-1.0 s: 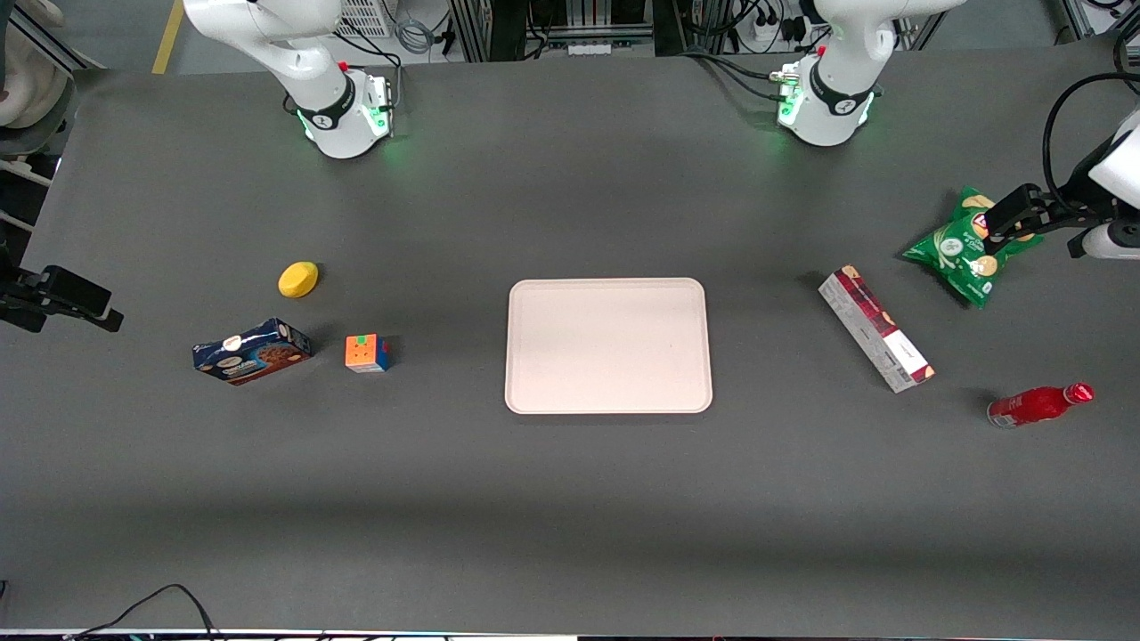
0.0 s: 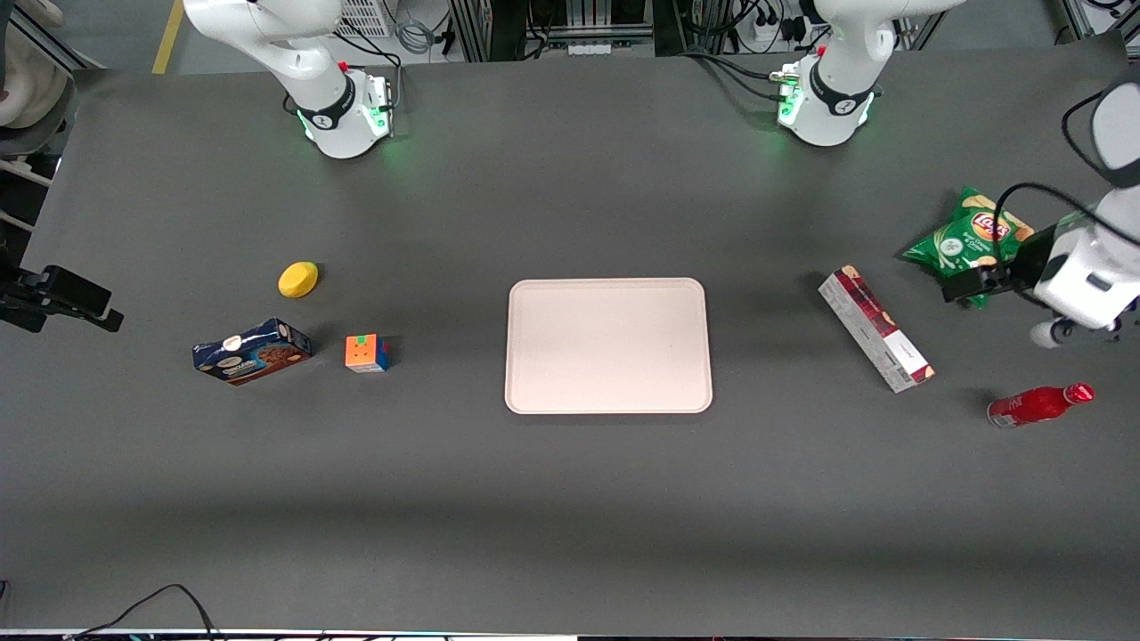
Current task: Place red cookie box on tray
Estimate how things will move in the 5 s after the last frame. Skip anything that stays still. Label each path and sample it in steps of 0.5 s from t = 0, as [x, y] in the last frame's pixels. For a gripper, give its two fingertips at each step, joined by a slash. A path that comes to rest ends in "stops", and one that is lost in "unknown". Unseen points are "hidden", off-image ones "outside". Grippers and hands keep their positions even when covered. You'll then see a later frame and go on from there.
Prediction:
red cookie box: [876, 328] [876, 328] [876, 328] [876, 328] [874, 329] [868, 328] [860, 324] [830, 315] [736, 306] [685, 341] [677, 342]
gripper: [949, 294]/[1013, 285] [907, 332]/[960, 316] [875, 344]/[922, 330] [867, 342]/[911, 327] [858, 346]/[896, 332] [868, 342]/[879, 338] [854, 337]/[865, 335] [850, 325]/[863, 326] [725, 312]/[737, 315] [677, 346]/[688, 347] [669, 351]/[679, 351]

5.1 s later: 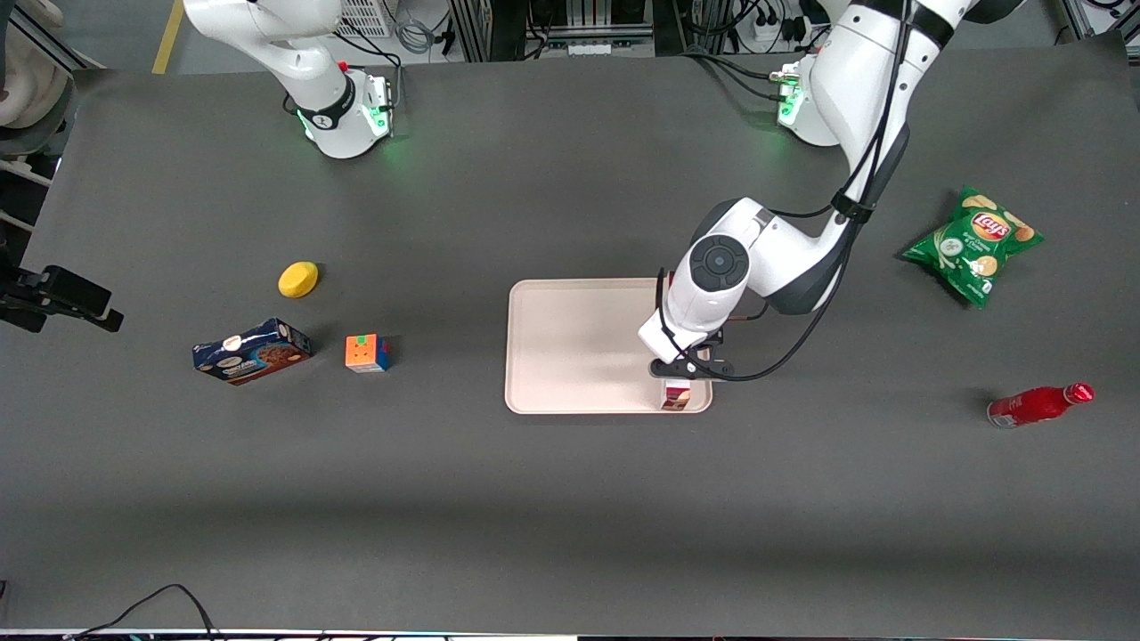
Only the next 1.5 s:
gripper: [670, 350]/[679, 350] [671, 347]/[681, 347] [661, 350]/[690, 349] [691, 373]/[744, 368]

